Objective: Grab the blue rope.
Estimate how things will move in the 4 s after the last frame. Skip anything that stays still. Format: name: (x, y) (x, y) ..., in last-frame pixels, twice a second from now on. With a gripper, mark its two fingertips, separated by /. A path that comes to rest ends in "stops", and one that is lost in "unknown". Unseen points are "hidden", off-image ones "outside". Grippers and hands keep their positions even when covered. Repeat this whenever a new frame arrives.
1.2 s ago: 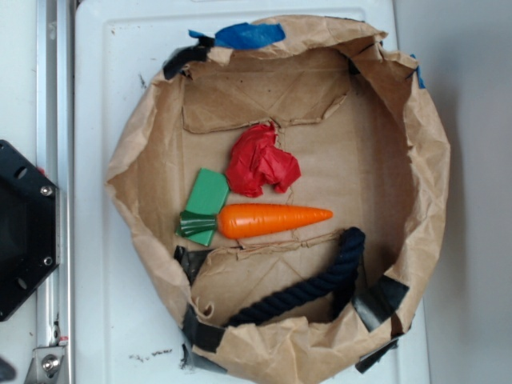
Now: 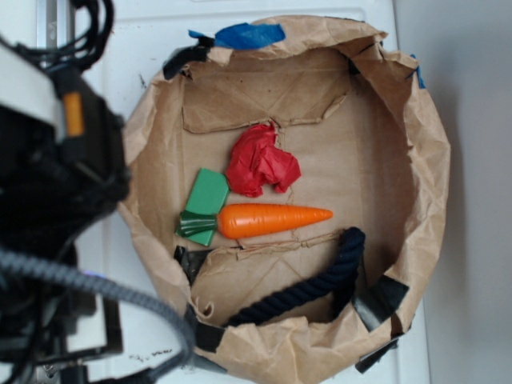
dark blue rope: (310, 285) (310, 285) (310, 285) (310, 285) (310, 285) (310, 285) (307, 274) (300, 247) (293, 220)
black robot gripper: (94, 136)/(94, 216) (94, 136)/(94, 216) (232, 120)/(232, 221) (284, 115)/(284, 224) (289, 167)/(289, 251) (301, 230)/(301, 285) (309, 257)/(309, 293) (308, 228)/(308, 260) (307, 200)/(307, 227)

